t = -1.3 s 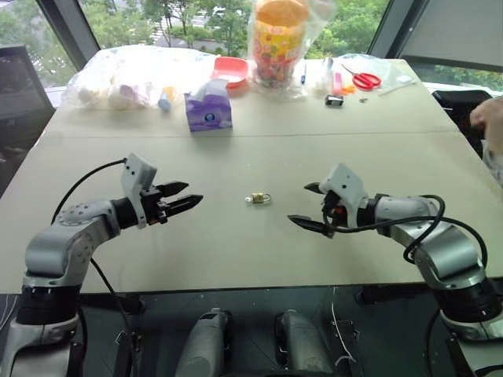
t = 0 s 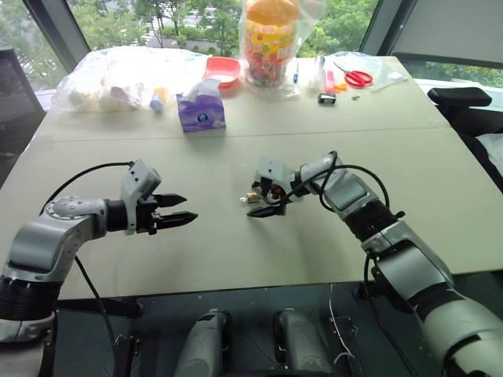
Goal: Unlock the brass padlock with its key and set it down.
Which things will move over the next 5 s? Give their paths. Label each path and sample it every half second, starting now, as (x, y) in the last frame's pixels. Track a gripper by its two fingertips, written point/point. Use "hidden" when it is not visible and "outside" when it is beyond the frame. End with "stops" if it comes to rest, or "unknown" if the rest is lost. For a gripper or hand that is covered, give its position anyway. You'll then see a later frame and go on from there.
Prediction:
brass padlock: (255, 197) (252, 191) (244, 169) (242, 159) (243, 159) (244, 164) (243, 160) (241, 156) (239, 159) (238, 156) (241, 154)
small silver key: (244, 200) (240, 191) (231, 167) (229, 157) (230, 156) (232, 163) (229, 158) (228, 154) hidden hidden hidden
left gripper: (187, 200)/(198, 215) (201, 185)/(212, 198) (216, 163)/(226, 170) (227, 155)/(231, 158) (231, 155)/(233, 157) (234, 161)/(235, 163) (228, 153)/(233, 159) (230, 150)/(238, 158) (237, 155)/(239, 160) (237, 152)/(236, 157) (240, 149)/(239, 156)
right gripper: (251, 185)/(246, 214) (247, 184)/(244, 198) (238, 162)/(236, 173) (235, 151)/(233, 163) (236, 151)/(233, 163) (237, 158)/(236, 170) (235, 153)/(234, 165) (234, 149)/(234, 163) (234, 146)/(230, 168) (266, 126)/(245, 153) (276, 121)/(247, 148)

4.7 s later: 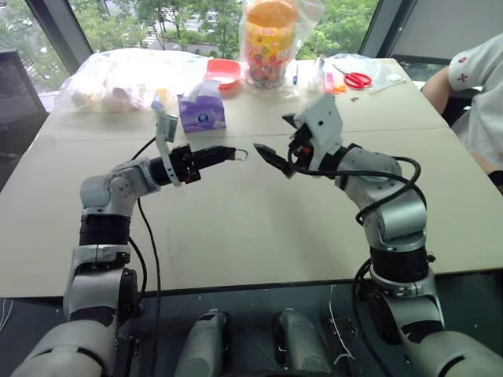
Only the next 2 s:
brass padlock: (237, 154) (243, 155) (255, 169) (268, 182) (281, 196)
left gripper: (236, 149)/(235, 156) (242, 148)/(240, 156) (256, 161)/(254, 168) (272, 173)/(268, 179) (288, 185)/(283, 191)
right gripper: (281, 117)/(253, 144) (273, 123)/(244, 150) (280, 143)/(256, 171) (290, 167)/(270, 197) (299, 192)/(284, 223)

